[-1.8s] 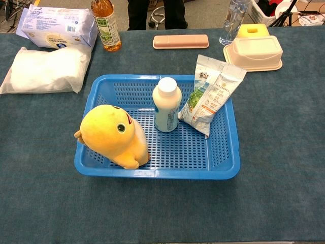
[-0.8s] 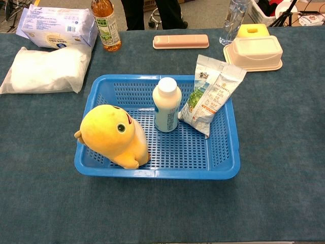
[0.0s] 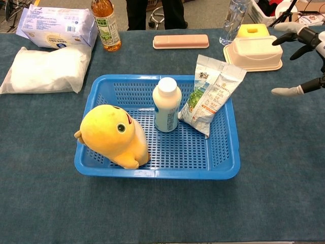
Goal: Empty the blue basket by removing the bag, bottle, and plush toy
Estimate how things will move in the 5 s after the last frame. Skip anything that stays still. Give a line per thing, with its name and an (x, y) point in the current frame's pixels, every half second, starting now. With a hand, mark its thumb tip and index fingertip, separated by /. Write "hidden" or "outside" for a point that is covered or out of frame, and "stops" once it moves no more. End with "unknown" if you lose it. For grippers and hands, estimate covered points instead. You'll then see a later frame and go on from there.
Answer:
white snack bag: (211, 95) (211, 95) (211, 95) (211, 95) (211, 95) (211, 95) (210, 95) (210, 94) (210, 92) (212, 78) (231, 52)
right robot hand: (272, 91)/(275, 27) (253, 90)/(253, 31) (242, 88)/(240, 34) (238, 91)/(233, 46) (234, 92)/(229, 60) (230, 83)/(225, 63) (228, 77)/(224, 64) (232, 73)/(227, 64) (235, 68)/(231, 63) (238, 54)/(234, 48) (266, 20)/(261, 16)

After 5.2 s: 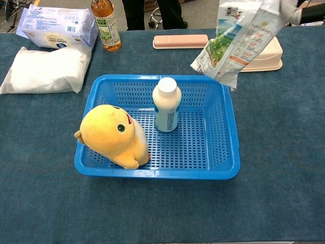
white snack bag: (242, 39) (299, 71) (284, 109) (280, 109) stops
right robot hand: (283, 3)/(279, 0) outside outside (298, 87)/(280, 16) (239, 95)/(203, 44) (212, 97)/(170, 53) (192, 98)/(149, 58) (183, 106)/(138, 72) (176, 111)/(129, 82) (176, 114)/(140, 94) (177, 116)/(148, 100)

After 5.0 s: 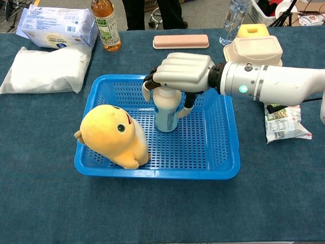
white bottle with blue label: (167, 105) (170, 105) (170, 97) (189, 73) (258, 59) (299, 97) (308, 151) (313, 189) (314, 196) stops
right robot hand: (177, 116)/(148, 100) (176, 113)/(153, 100) (176, 106)/(153, 91) (196, 86)/(171, 65) (262, 78)/(239, 48) (306, 112)/(285, 82) (314, 131)/(286, 95) (313, 131)/(283, 94) (322, 97)/(303, 43) outside outside
left robot hand: outside outside outside outside outside outside outside outside (0, 101)/(8, 64) (31, 132)/(50, 75) (56, 147)/(85, 85)

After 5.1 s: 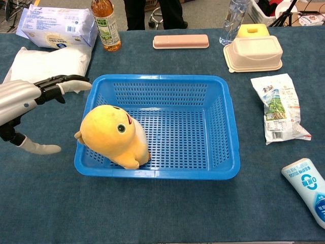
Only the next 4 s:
yellow plush toy: (115, 137) (115, 137) (116, 136) (115, 136) (108, 126) (95, 100) (56, 58) (10, 76) (29, 75)
left robot hand: (60, 149)/(91, 86) (83, 154)/(121, 97) (94, 153)/(134, 103) (97, 151)/(131, 112) (93, 140)/(119, 108) (83, 115)/(107, 79) (49, 77)/(66, 35) (8, 91)/(13, 52) outside

